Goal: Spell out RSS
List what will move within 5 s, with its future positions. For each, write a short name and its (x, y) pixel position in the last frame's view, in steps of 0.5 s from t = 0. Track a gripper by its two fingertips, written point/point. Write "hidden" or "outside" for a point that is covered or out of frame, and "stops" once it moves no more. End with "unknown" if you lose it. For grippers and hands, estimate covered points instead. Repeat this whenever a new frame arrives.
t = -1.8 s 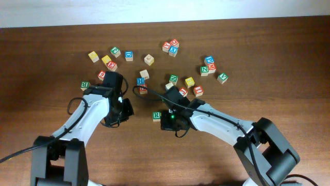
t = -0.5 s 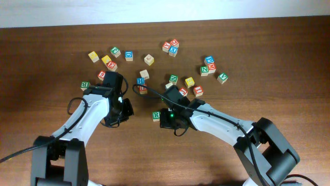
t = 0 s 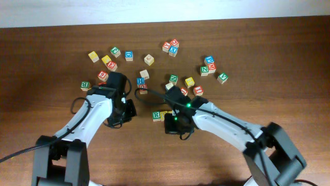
robot's left gripper: (129, 119)/(129, 119) (141, 112)/(141, 112) (152, 115)/(152, 115) (151, 116)/(151, 116) (151, 116)/(151, 116) (146, 108)/(146, 108) (154, 106)/(154, 106) (154, 109)/(154, 109) stops
robot's right gripper: (171, 130)/(171, 130) (189, 112)/(190, 112) (179, 116)/(179, 116) stops

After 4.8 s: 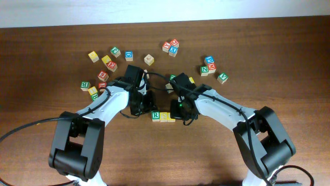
robot's left gripper: (155, 110)/(155, 110) (155, 111)/(155, 111) (136, 106)/(136, 106) (146, 117)/(146, 117) (148, 118)/(148, 118) (149, 116)/(149, 116) (149, 116)/(149, 116) (149, 115)/(149, 115) (149, 115)/(149, 115) (139, 119)/(139, 119) (111, 115)/(124, 111)
robot's right gripper: (177, 117)/(177, 117) (177, 117)/(177, 117) (177, 117)/(177, 117) (177, 116)/(177, 117) (177, 116)/(177, 116) (177, 116)/(177, 116) (177, 116)/(177, 116) (177, 116)/(177, 116) (178, 116)/(178, 116) (184, 117)/(184, 117) (206, 120)/(213, 121)

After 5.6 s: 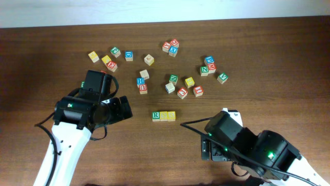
robot's right gripper: (199, 141)/(228, 142) (197, 141)/(225, 141) (210, 124)/(239, 126) (224, 120)/(250, 119) (221, 120)/(246, 115) (228, 113)/(254, 111) (234, 112)/(261, 111) stops

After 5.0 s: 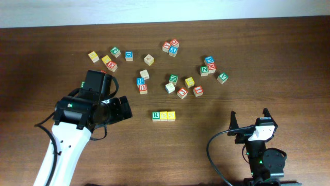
robot's left gripper: (100, 120)/(127, 110) (99, 125)/(126, 116) (103, 107)/(129, 101) (87, 124)/(113, 116) (79, 130)/(106, 124) (83, 114)/(113, 116) (77, 116)/(105, 114) (73, 122)/(100, 116) (76, 121)/(105, 117) stops

